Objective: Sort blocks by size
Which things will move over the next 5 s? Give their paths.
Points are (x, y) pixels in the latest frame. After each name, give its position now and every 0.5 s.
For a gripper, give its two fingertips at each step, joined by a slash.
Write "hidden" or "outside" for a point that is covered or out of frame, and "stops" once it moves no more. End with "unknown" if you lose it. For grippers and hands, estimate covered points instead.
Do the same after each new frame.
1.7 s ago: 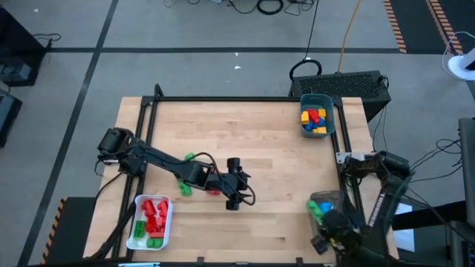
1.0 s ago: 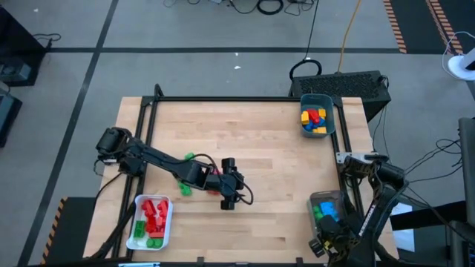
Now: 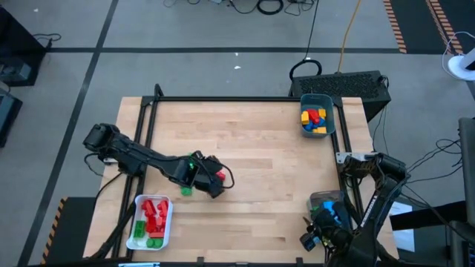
large red block: (215, 183) (215, 183) (215, 181) (220, 187) (241, 207) (257, 223) (263, 228) hidden hidden hidden (285, 214)
robot's left gripper: (214, 166)/(221, 177) (212, 165)/(222, 177) (209, 168)/(221, 180) (214, 175)/(222, 185) (233, 183)/(235, 189) (246, 201)/(245, 207) (241, 199)/(240, 205) (232, 202)/(231, 208) (230, 195)/(229, 202) (218, 183)/(218, 190) (205, 173)/(206, 180)
robot's right gripper: (304, 216)/(309, 211) (301, 214)/(306, 208) (301, 214)/(306, 208) (301, 214)/(307, 208) (295, 215)/(300, 208) (272, 225)/(273, 216) (262, 239)/(266, 224) (259, 232)/(264, 215) (260, 231)/(263, 218) (262, 225)/(264, 217) (282, 212)/(287, 206)

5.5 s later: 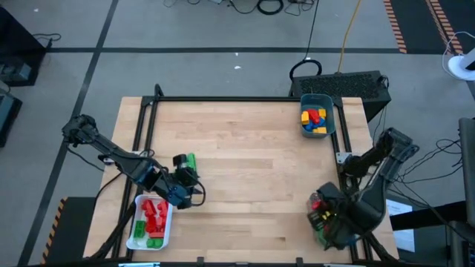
large red block: (321, 209) hidden hidden hidden hidden hidden hidden (332, 213) stops
narrow green block: (191, 168) (191, 168) (191, 168) (191, 169) (191, 170) (197, 171) (209, 174) (222, 177) stops
robot's left gripper: (200, 178)/(200, 185) (195, 174)/(196, 182) (189, 168)/(191, 176) (179, 147)/(190, 158) (183, 152)/(196, 160) (189, 162)/(200, 171) (210, 167)/(212, 170) (227, 176)/(227, 178) (216, 170)/(217, 177) (200, 170)/(201, 180) (196, 171)/(197, 181)
robot's right gripper: (320, 209)/(328, 205) (323, 212)/(332, 208) (321, 209)/(332, 204) (303, 198)/(313, 191) (299, 195)/(308, 188) (298, 196)/(307, 188) (292, 203)/(300, 193) (268, 210)/(273, 198) (240, 195)/(243, 183) (229, 184)/(231, 173) (222, 180)/(223, 169)

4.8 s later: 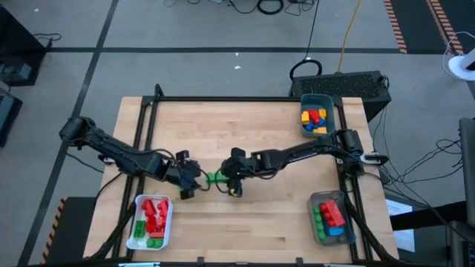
narrow green block: (219, 177) (218, 175) (226, 177) (239, 181) (250, 183) (258, 184) (272, 184) (295, 198) (315, 219) hidden hidden
robot's right gripper: (222, 181)/(224, 170) (222, 183)/(223, 172) (229, 181)/(229, 170) (225, 183)/(224, 171) (236, 187)/(235, 176) (241, 184)/(242, 178) (250, 182)/(251, 175) (273, 180)/(278, 173) (300, 203)/(307, 198) (315, 204)/(323, 200) (315, 203)/(325, 197)

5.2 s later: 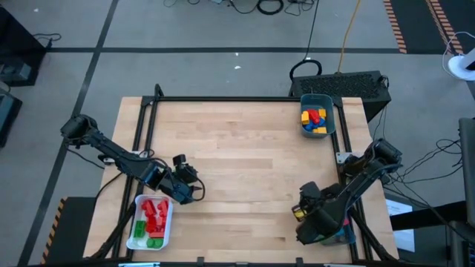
long green block: hidden (183, 182) (186, 183) (204, 184) (223, 185) (224, 195) (224, 204) (225, 213) (226, 217) (227, 218) (235, 216)
robot's left gripper: (198, 173)/(200, 184) (184, 176)/(185, 187) (177, 181)/(180, 191) (201, 184)/(203, 194) (222, 188)/(220, 198) (221, 199)/(214, 209) (222, 199)/(216, 209) (222, 197)/(216, 207) (212, 193)/(208, 204) stops
robot's right gripper: (309, 199)/(320, 193) (288, 191)/(298, 183) (265, 193)/(273, 183) (262, 193)/(269, 183) (252, 187)/(260, 177) (236, 202)/(234, 190) (233, 194)/(228, 183) (235, 207)/(229, 194) (229, 218)/(226, 202) (230, 222)/(228, 209) (238, 220)/(238, 212)

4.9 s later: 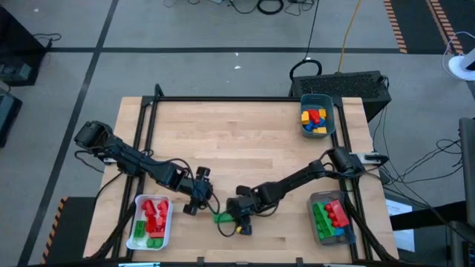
long green block: (229, 217) (258, 214) (290, 213) (319, 215) (323, 216) (321, 217) (318, 218) stops
robot's left gripper: (211, 191)/(208, 201) (214, 186)/(212, 197) (216, 186)/(214, 197) (216, 186)/(214, 197) (216, 186)/(214, 197) (216, 186)/(215, 197) (216, 186)/(215, 197) (217, 181)/(216, 193) (207, 177)/(207, 183) (201, 170)/(201, 171) (209, 170)/(209, 170)
robot's right gripper: (233, 220)/(233, 212) (260, 218)/(262, 211) (298, 215)/(305, 210) (324, 223)/(332, 220) (328, 223)/(336, 219) (333, 227)/(341, 224) (322, 226)/(333, 220) (305, 207)/(314, 200) (285, 184)/(288, 180) (257, 170)/(258, 167) (233, 168)/(233, 163)

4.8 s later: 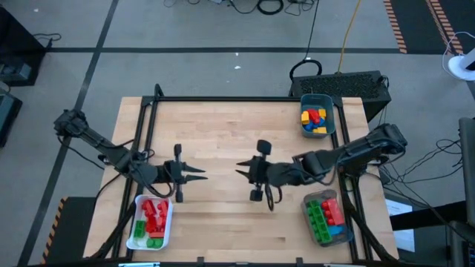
robot's left gripper: (206, 172)/(206, 172) (208, 157)/(208, 157) (205, 145)/(205, 145) (204, 140)/(204, 140) (199, 141)/(199, 141) (192, 147)/(192, 147) (188, 148)/(188, 148) stops
robot's right gripper: (237, 169)/(238, 165) (240, 155)/(240, 151) (273, 148)/(273, 144) (283, 149)/(283, 145) (287, 152)/(287, 148) (287, 156)/(287, 153) (290, 159)/(289, 155) (293, 159)/(293, 155) (297, 159)/(296, 155) (302, 159)/(301, 155) (301, 161)/(300, 157)

